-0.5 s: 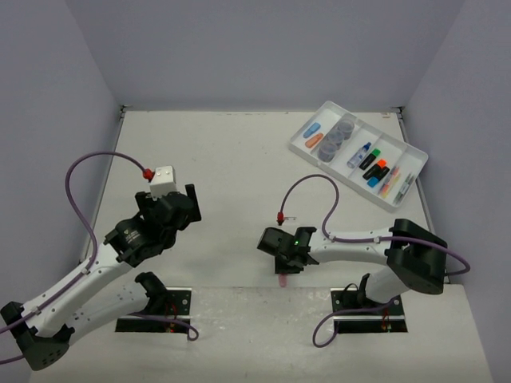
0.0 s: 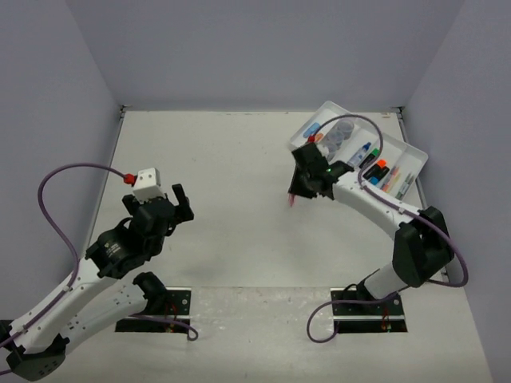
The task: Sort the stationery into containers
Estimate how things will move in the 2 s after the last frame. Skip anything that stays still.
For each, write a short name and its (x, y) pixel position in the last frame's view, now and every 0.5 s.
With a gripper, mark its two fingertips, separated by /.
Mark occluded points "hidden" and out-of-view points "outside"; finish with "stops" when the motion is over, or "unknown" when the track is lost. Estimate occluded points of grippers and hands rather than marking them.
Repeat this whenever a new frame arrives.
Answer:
pink correction tape: (292, 197) (307, 126) (311, 130) (315, 132) (315, 132)
robot's left gripper: (155, 205)/(186, 198) (158, 206)/(190, 201) (160, 205)/(191, 200) (148, 204)/(179, 195) (132, 197)/(165, 186)
robot's right gripper: (291, 192)/(296, 194) (309, 124)/(313, 126) (309, 116)/(323, 125) (312, 122)/(340, 129) (351, 179)/(382, 184)

